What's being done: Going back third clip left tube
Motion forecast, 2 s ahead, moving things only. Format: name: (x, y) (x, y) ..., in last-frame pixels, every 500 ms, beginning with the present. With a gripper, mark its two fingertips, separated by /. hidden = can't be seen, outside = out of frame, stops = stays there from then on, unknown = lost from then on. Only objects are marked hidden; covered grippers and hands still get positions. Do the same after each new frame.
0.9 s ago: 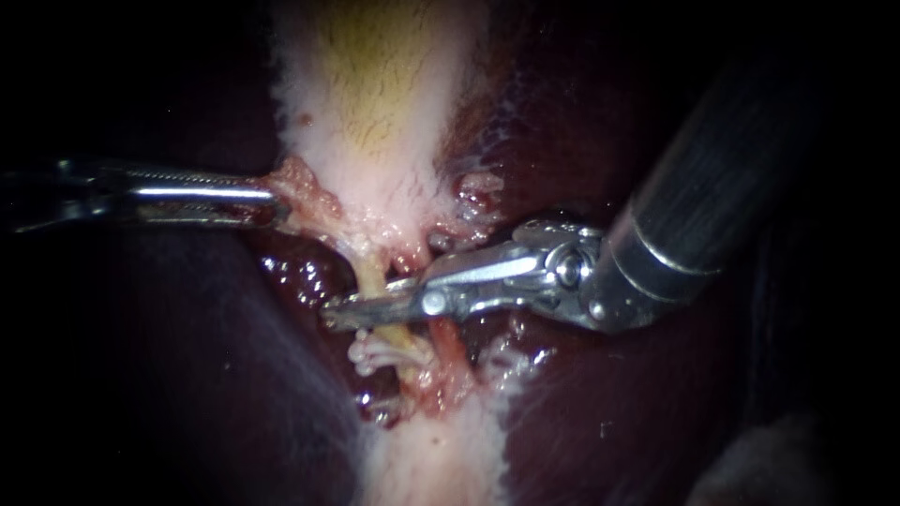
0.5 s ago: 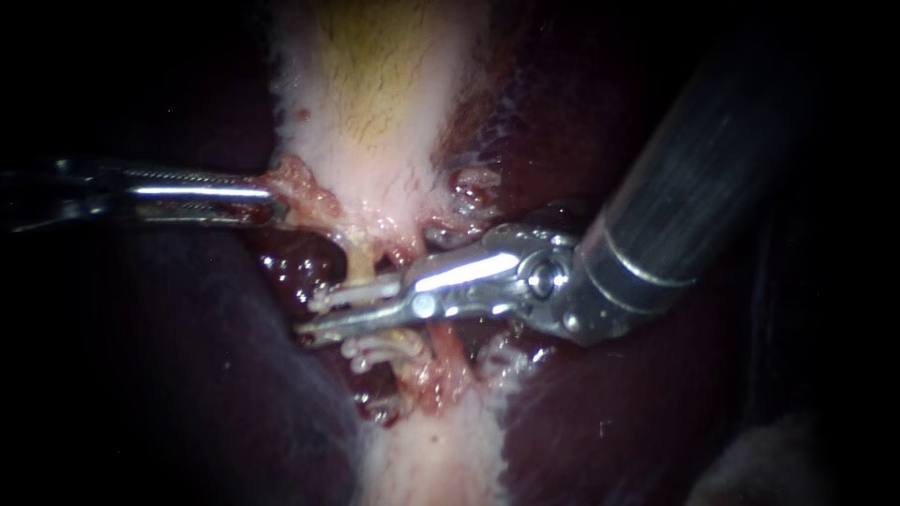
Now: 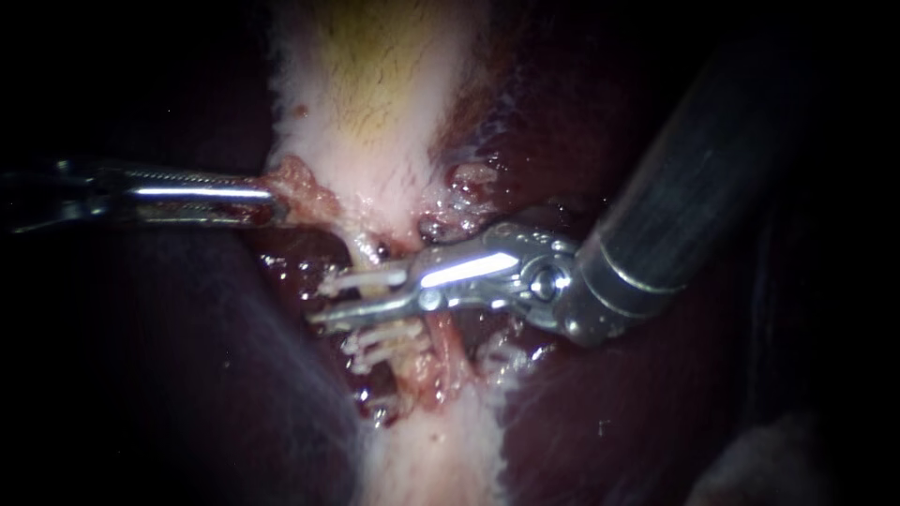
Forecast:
right gripper: (330, 274)/(311, 320) (378, 246)/(350, 301) (439, 242)/(426, 315) (498, 240)/(495, 317) (533, 239)/(536, 319)

